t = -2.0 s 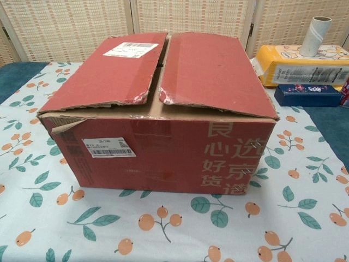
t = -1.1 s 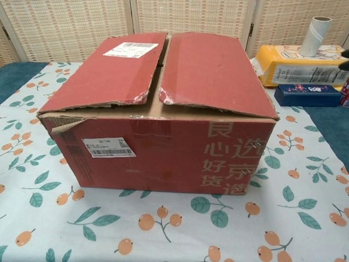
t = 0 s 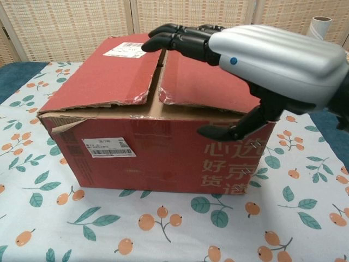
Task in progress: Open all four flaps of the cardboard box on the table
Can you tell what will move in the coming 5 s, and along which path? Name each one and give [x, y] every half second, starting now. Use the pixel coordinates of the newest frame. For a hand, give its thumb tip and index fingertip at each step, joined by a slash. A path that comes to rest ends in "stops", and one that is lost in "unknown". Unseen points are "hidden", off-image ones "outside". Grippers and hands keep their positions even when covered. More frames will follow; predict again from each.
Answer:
right robot hand: [197, 130]/[142, 48] [172, 118]/[120, 51] [160, 111]/[112, 49] [164, 92]/[118, 24] [250, 49]/[222, 6] outside outside outside outside outside outside
left robot hand: outside outside outside outside outside outside outside [16, 159]/[63, 78] [87, 149]/[140, 77] [115, 104]/[150, 39] [127, 105]/[159, 43]

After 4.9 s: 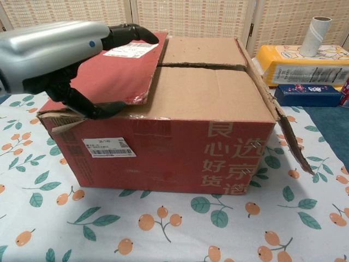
right robot hand: outside outside outside outside outside outside outside [348, 68]/[329, 5] [290, 58]/[257, 1] [230, 65]/[201, 18] [203, 67]/[178, 30]
left robot hand: [126, 104]/[158, 41] [131, 110]/[161, 50] [133, 109]/[162, 55] [128, 82]/[155, 22] [87, 35]/[108, 0] [68, 15]/[82, 0] outside outside outside outside outside

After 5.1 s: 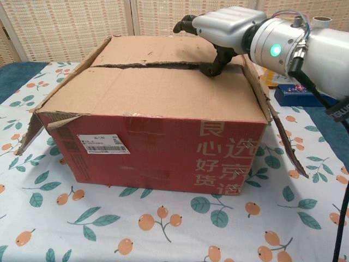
right robot hand: [199, 67]/[174, 32] [197, 66]/[171, 29] [194, 39]/[172, 0] [196, 7]/[177, 0] outside outside [188, 4]/[181, 0] [212, 19]/[203, 0] [214, 38]/[198, 5] [204, 47]/[189, 16] [205, 52]/[190, 23]

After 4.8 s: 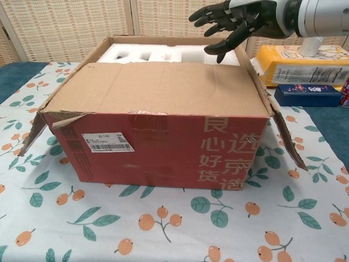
red cardboard box: [159, 109] [159, 109] [159, 109] [158, 110] [158, 110] [158, 110] [159, 111] [164, 113] [168, 116] stops
right robot hand: [204, 50]/[189, 20] [206, 55]/[191, 27] [209, 55]/[193, 27] [207, 44]/[189, 15] outside outside [276, 62]/[216, 6] [334, 112]/[250, 28] [346, 148]/[275, 66] [348, 157]/[297, 85] [348, 147]/[317, 77]

